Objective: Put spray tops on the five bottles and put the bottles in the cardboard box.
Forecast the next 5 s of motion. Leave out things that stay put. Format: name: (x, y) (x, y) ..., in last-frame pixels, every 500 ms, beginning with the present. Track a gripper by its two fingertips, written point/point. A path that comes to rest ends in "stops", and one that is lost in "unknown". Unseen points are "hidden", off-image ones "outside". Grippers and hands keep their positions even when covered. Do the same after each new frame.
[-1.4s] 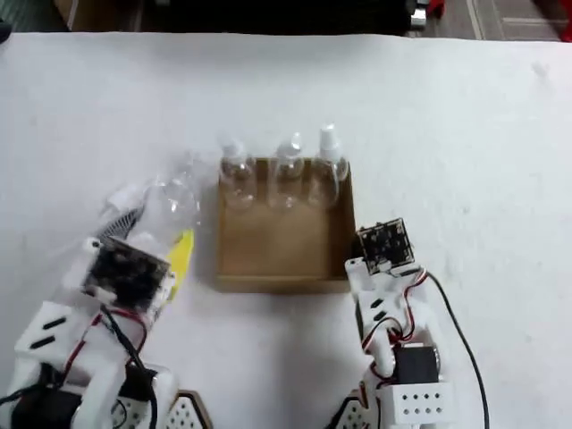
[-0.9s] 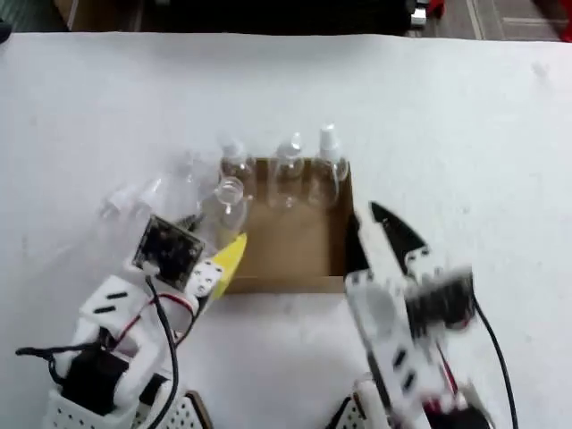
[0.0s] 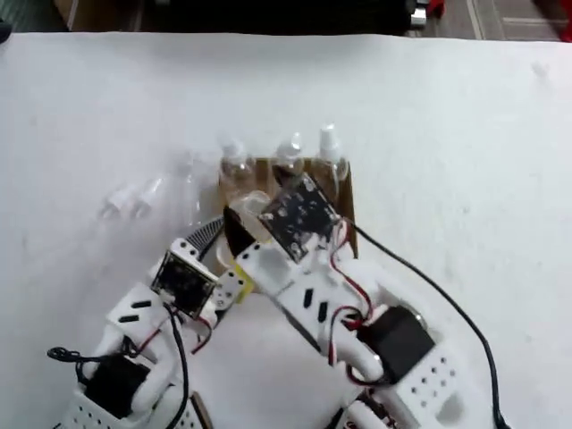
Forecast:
clear plastic bottle: (241, 229) (240, 230) (238, 232) (237, 233) (235, 230) (233, 228) (231, 226) (229, 227) (228, 229) (230, 229) (232, 231)
left gripper: (228, 215)/(259, 246) (226, 217)/(259, 249) (224, 220)/(260, 252) (223, 222)/(260, 255) (219, 222)/(257, 253) (215, 222)/(254, 251) (211, 222)/(251, 249) (210, 222)/(250, 249) (209, 222)/(249, 250) (211, 222)/(256, 246) (213, 222)/(259, 245)
right gripper: (225, 206)/(273, 165) (228, 203)/(265, 173) (230, 201)/(257, 181) (232, 198)/(249, 189) (233, 202)/(261, 183) (233, 205)/(272, 177) (232, 207)/(277, 174) (228, 203)/(255, 184) (223, 206)/(241, 191) (220, 212)/(254, 183) (218, 212)/(254, 181)

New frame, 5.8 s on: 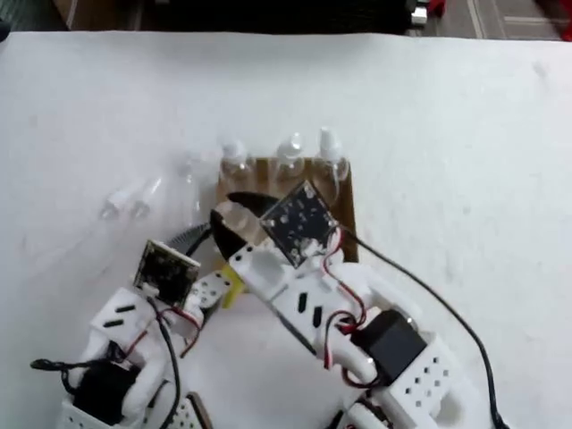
clear plastic bottle: (232, 238) (241, 238) (257, 219) (245, 230) (240, 238) stops
left gripper: (214, 222)/(253, 250) (202, 230)/(249, 262) (161, 221)/(225, 241) (99, 202)/(165, 196) (99, 202)/(165, 196) (102, 202)/(167, 197) (106, 202)/(169, 198) (81, 201)/(112, 198) (67, 197)/(74, 196) (69, 171)/(78, 173) (77, 178)/(91, 185)
right gripper: (212, 209)/(227, 195) (218, 210)/(232, 199) (237, 188)/(253, 179) (221, 197)/(240, 184) (216, 205)/(235, 192) (216, 203)/(244, 184) (219, 198)/(257, 174) (285, 189)/(336, 173) (360, 188)/(411, 190) (373, 195)/(418, 203) (373, 194)/(417, 202)

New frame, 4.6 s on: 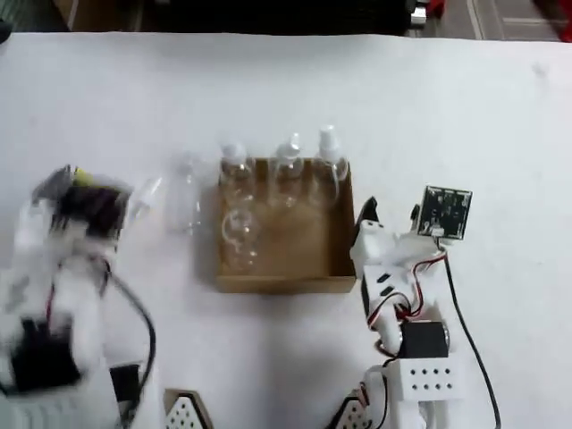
white spray top with tube: hidden (111, 208) hidden hidden hidden hidden hidden (80, 173) (125, 183) (188, 200) (212, 209)
left gripper: (69, 165)/(78, 168) (79, 181)/(95, 189) (91, 186)/(112, 196) (101, 191)/(125, 202) (107, 192)/(124, 201) (93, 171)/(105, 178) (74, 149)/(90, 155) (71, 147)/(102, 151) (115, 159)/(152, 164) (181, 176)/(214, 185) (207, 184)/(239, 196)
right gripper: (374, 196)/(417, 204) (373, 193)/(416, 201) (367, 193)/(409, 200) (362, 193)/(402, 198) (359, 194)/(404, 193) (357, 194)/(405, 190) (357, 194)/(405, 190) (356, 194)/(403, 190) (361, 184)/(410, 180) (313, 206)/(364, 176) (248, 229)/(287, 184)

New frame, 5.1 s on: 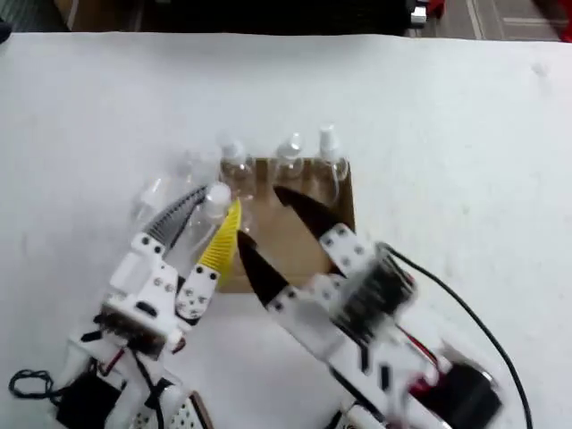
white spray top with tube: (213, 210) (223, 213) (224, 214) (224, 216) (215, 221) (237, 190) (235, 179) (234, 170) hidden hidden hidden
left gripper: (208, 185)/(240, 198) (220, 189)/(249, 203) (222, 190)/(251, 203) (223, 190)/(252, 205) (205, 208)/(242, 240) (216, 210)/(241, 247) (159, 185)/(175, 201) (113, 164)/(122, 164) stops
right gripper: (238, 230)/(273, 186) (203, 206)/(239, 164) (208, 202)/(223, 182) (208, 205)/(223, 186) (196, 212)/(210, 193) (212, 173)/(229, 156) (211, 161)/(227, 143) (210, 151)/(226, 133) (202, 173)/(221, 155) (202, 189)/(223, 171) (203, 195)/(231, 166)

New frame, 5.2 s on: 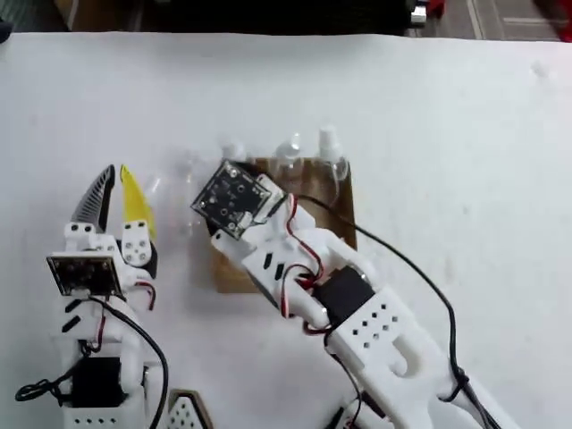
left gripper: (113, 164)/(122, 164) (114, 164)/(124, 164) (116, 166)/(126, 166) (118, 166)/(127, 166) (98, 161)/(108, 161) (107, 164)/(133, 165) (144, 172)/(197, 176) (148, 185)/(199, 189) (151, 190)/(196, 194) (155, 193)/(196, 197) (159, 197)/(196, 200)
right gripper: (204, 197)/(234, 162) (225, 185)/(262, 149) (296, 208)/(321, 188) (322, 217)/(338, 211) (326, 216)/(335, 215) stops

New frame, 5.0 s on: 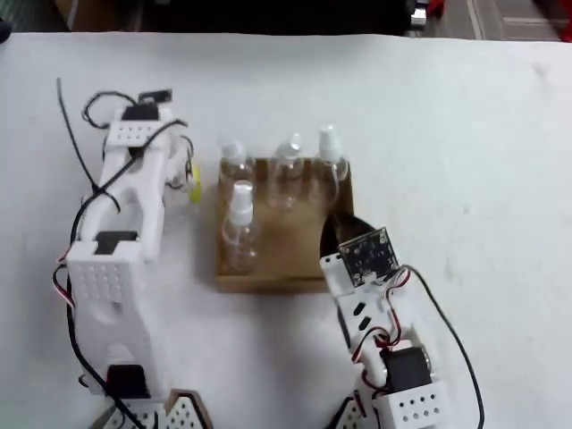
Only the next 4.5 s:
clear plastic bottle: (177, 192) (172, 145) (149, 140) (146, 162) (207, 197) (256, 224) (257, 225) (257, 225) (251, 229) (237, 234)
left gripper: (159, 197)/(196, 200) (154, 157)/(195, 157) (138, 141)/(183, 139) (143, 151)/(185, 159) (202, 177)/(238, 199) (250, 198)/(280, 231) (250, 199)/(280, 233) (251, 199)/(281, 234) (242, 211)/(277, 243) (223, 226)/(266, 259)
right gripper: (329, 215)/(336, 214) (329, 215)/(336, 214) (329, 215)/(336, 214) (317, 216)/(330, 207) (289, 217)/(316, 191) (265, 217)/(303, 179) (263, 212)/(297, 184) (262, 207)/(290, 189) (251, 203)/(271, 188) (231, 201)/(251, 186)

